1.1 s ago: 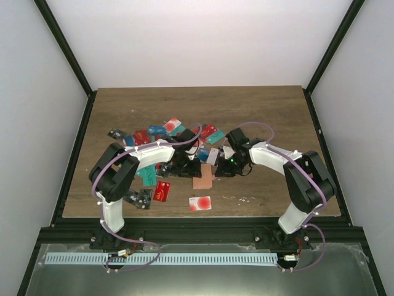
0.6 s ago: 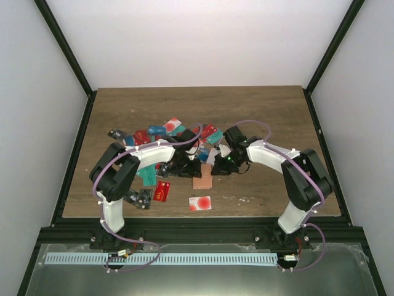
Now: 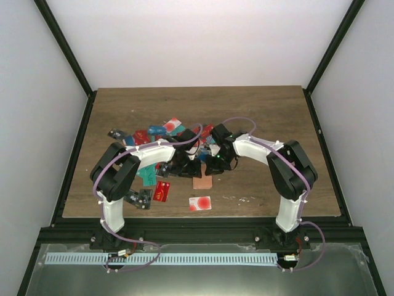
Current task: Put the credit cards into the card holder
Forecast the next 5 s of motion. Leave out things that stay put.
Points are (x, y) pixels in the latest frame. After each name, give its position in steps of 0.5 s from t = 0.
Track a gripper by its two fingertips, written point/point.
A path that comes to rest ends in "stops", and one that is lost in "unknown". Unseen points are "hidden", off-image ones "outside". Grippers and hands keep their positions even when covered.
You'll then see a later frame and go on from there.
robot's left gripper: (193, 177)/(201, 177) (193, 177)/(201, 177) (194, 177)/(201, 177) (194, 177)/(201, 177) (194, 177)/(201, 177) (198, 170)/(206, 170) (202, 173)/(209, 173) (206, 175)/(210, 175) (209, 176)/(209, 176) (206, 176)/(206, 176) (206, 173)/(206, 173)
robot's right gripper: (206, 175)/(206, 175) (202, 174)/(205, 174) (202, 174)/(203, 174) (202, 174)/(203, 174) (200, 166)/(204, 167) (209, 177)/(212, 178) (211, 175)/(212, 176) stops

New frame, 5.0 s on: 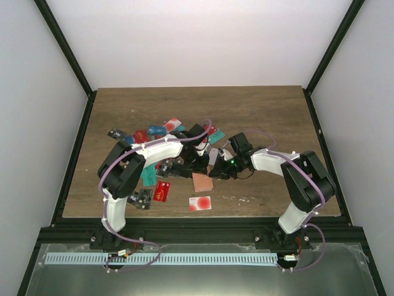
robot's left gripper: (206, 173)/(206, 173) (205, 173)/(205, 173) (204, 174)/(204, 174) (202, 175)/(202, 175) (202, 176)/(202, 176) (201, 177)/(201, 177) (202, 177)/(202, 177) (191, 162)/(201, 162) (146, 125)/(164, 123) (113, 140)/(137, 138) (108, 145)/(130, 142)
robot's right gripper: (210, 176)/(210, 176) (210, 176)/(210, 176) (209, 176)/(209, 176) (208, 174)/(208, 174) (206, 177)/(206, 177) (203, 178)/(203, 178) (204, 178)/(204, 178) (199, 153)/(207, 155) (217, 117)/(237, 117) (244, 134)/(268, 134) (251, 145)/(274, 144)

